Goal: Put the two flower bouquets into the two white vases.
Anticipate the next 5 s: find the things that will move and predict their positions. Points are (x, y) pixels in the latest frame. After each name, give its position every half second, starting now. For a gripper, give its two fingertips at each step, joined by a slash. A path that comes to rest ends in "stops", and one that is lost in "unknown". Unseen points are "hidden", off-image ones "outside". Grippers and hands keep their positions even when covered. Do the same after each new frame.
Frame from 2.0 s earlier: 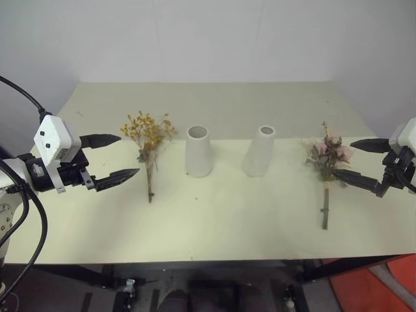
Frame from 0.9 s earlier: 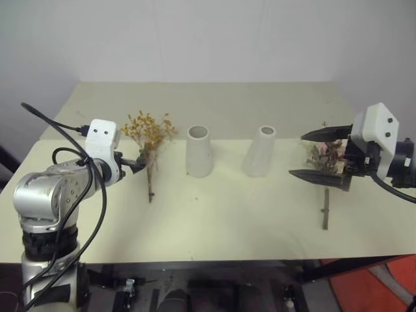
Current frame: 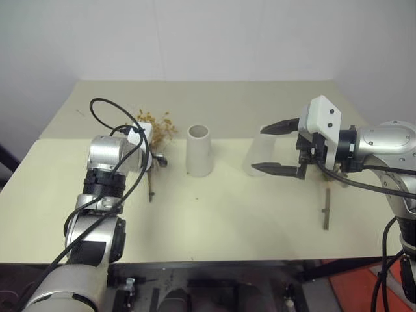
yellow flower bouquet: (150, 144) (153, 142) (141, 99) (124, 27) (146, 12) (177, 27) (191, 47) (202, 68) (215, 80) (218, 93) (186, 98)
left gripper: (152, 158)/(166, 164) (151, 160)/(158, 163) (139, 122)/(144, 124) (125, 41)/(130, 42) (147, 13)/(152, 13) (189, 44)/(193, 44) (201, 74)/(204, 76) (204, 96)/(208, 99) (202, 102)/(212, 114) (193, 108)/(207, 125) (164, 115)/(179, 135)
right gripper: (259, 132)/(251, 165) (261, 133)/(252, 165) (266, 127)/(254, 160) (278, 122)/(261, 154) (287, 131)/(266, 161) (288, 139)/(266, 168) (291, 141)/(268, 168) (291, 142)/(269, 169) (291, 143)/(270, 169) (290, 142)/(269, 168) (298, 140)/(275, 165)

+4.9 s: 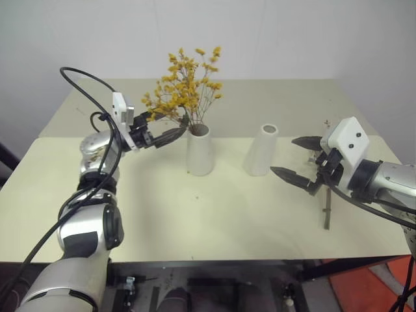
yellow flower bouquet: (187, 97) (186, 99) (179, 101) (178, 100) (178, 100) (176, 99) stops
pink rose bouquet: (328, 166) (328, 166) (322, 163) (322, 162) (317, 164) (335, 99) (339, 41) (318, 27) (301, 34) (304, 37) (306, 40)
white faceted vase: (261, 151) (261, 151) (256, 150) (254, 150) (254, 150) (254, 150) (254, 150) (254, 150) (253, 150) (251, 148) (250, 148)
left gripper: (170, 111)/(187, 128) (141, 134)/(148, 165) (203, 129)/(209, 163) (226, 122)/(235, 155) (225, 128)/(237, 159) (217, 125)/(231, 154) (217, 126)/(232, 154) (218, 130)/(233, 158) (219, 135)/(233, 163) (221, 138)/(235, 166) (221, 139)/(236, 168)
right gripper: (291, 141)/(270, 167) (323, 135)/(298, 159) (341, 163)/(316, 174) (333, 174)/(315, 181) (324, 176)/(316, 181) (334, 133)/(329, 143) (331, 63)/(325, 66) (303, 51)/(297, 50) (283, 66)/(278, 65) (283, 71)/(278, 70) (283, 75)/(278, 75)

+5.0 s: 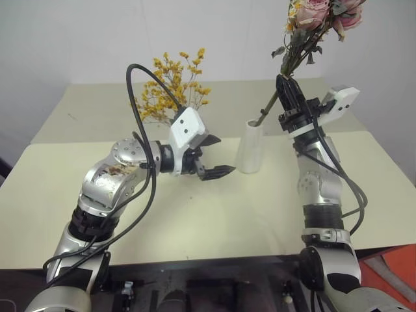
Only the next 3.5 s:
pink rose bouquet: (306, 40) (300, 39) (302, 44) (285, 53) (275, 64) (261, 83) stops
left gripper: (221, 139)/(236, 168) (221, 140)/(235, 168) (222, 139)/(237, 168) (222, 139)/(236, 168) (221, 139)/(235, 167) (208, 138)/(223, 166) (163, 140)/(180, 171) (119, 143)/(137, 176)
right gripper: (283, 75)/(278, 75) (283, 73)/(277, 72) (284, 78)/(278, 77) (271, 93)/(264, 92) (269, 98)/(258, 97) (289, 100)/(259, 105) (330, 120)/(306, 135) (371, 139)/(352, 164)

